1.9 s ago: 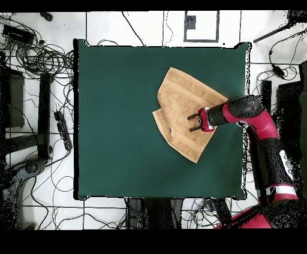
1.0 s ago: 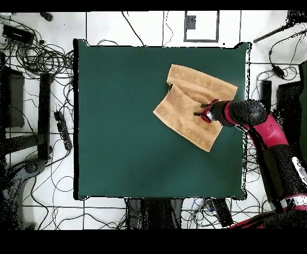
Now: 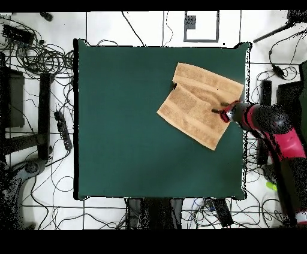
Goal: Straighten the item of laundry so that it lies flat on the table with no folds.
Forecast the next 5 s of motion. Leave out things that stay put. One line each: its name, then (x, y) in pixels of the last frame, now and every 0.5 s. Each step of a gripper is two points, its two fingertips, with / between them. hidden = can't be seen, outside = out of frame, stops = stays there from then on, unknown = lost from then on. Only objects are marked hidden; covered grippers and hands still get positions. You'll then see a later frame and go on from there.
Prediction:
gripper: (214, 110)/(221, 105) (245, 114)/(253, 111) (256, 107)/(264, 105) (240, 92)/(249, 91) (236, 85)/(245, 83) (249, 82)/(257, 81) (248, 88)/(256, 87) (252, 86)/(261, 85) (251, 79)/(262, 79) (241, 72)/(253, 72) (260, 73)/(274, 74)

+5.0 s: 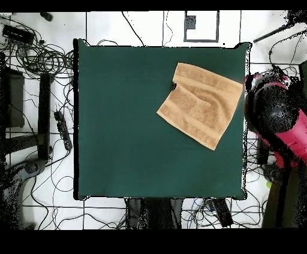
tan towel: (201, 104) (201, 104) (201, 104) (201, 104) (201, 104) (201, 104) (201, 104) (201, 104) (201, 104) (204, 104) (212, 104)
gripper: (260, 73)/(274, 74) (263, 76)/(276, 78) (259, 81)/(272, 84) (262, 84)/(275, 86) (257, 90)/(269, 92) (243, 106)/(253, 108) (230, 112)/(240, 114) (230, 111)/(240, 113) (229, 111)/(239, 113) (232, 108)/(241, 111) (251, 110)/(261, 113)

